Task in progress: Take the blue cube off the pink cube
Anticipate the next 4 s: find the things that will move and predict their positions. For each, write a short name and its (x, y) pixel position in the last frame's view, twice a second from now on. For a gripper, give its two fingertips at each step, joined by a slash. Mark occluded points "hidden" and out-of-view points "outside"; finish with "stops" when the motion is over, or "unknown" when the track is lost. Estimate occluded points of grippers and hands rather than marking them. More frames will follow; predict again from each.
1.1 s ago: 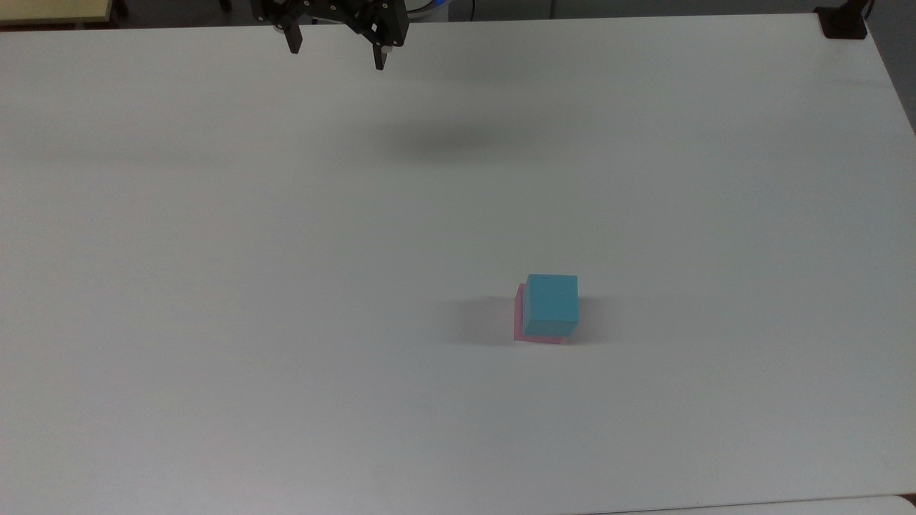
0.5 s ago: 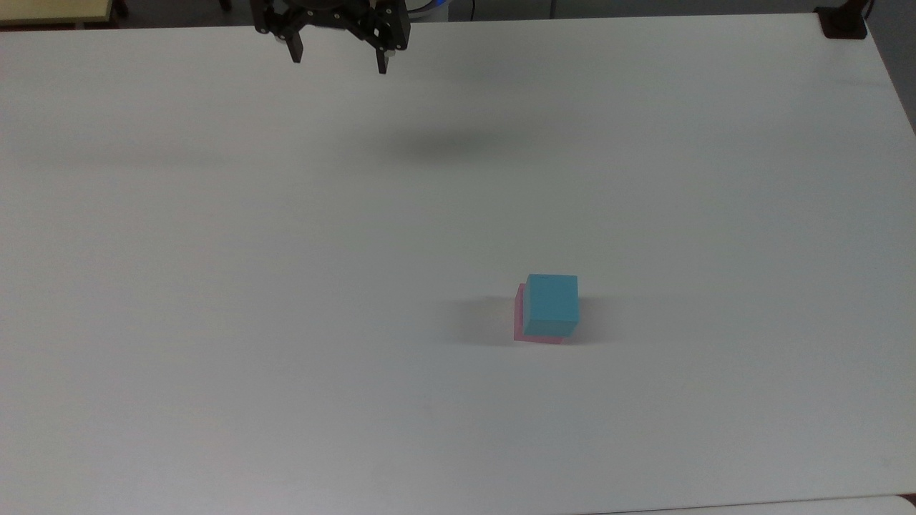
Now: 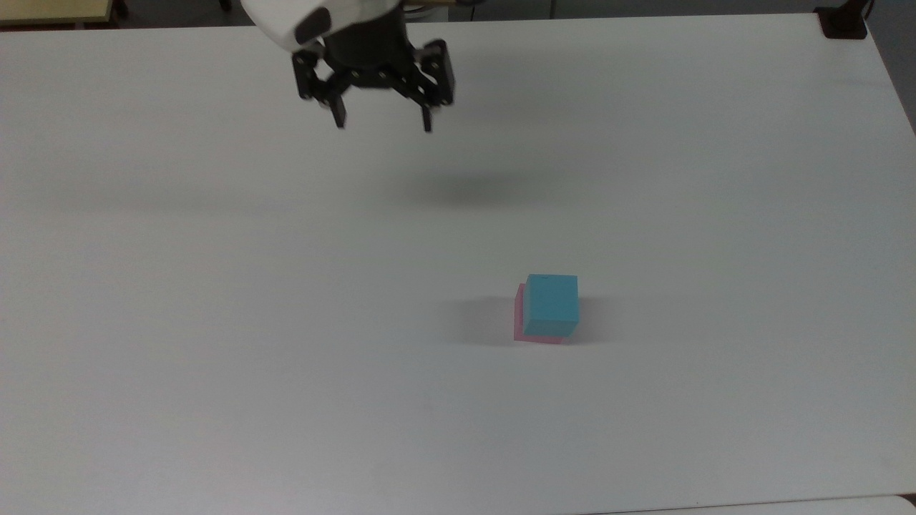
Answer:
blue cube: (551, 306) (551, 306) (551, 306) (549, 306) (543, 297) (499, 227) (411, 139) (386, 157) (379, 160)
gripper: (344, 122)/(423, 126) (465, 230)/(543, 231) (500, 276)/(573, 280) (519, 291)/(586, 295) (524, 301)/(566, 304) (488, 209)/(532, 209) (376, 121)/(413, 117) (359, 148)/(393, 144) (355, 161)/(402, 158)

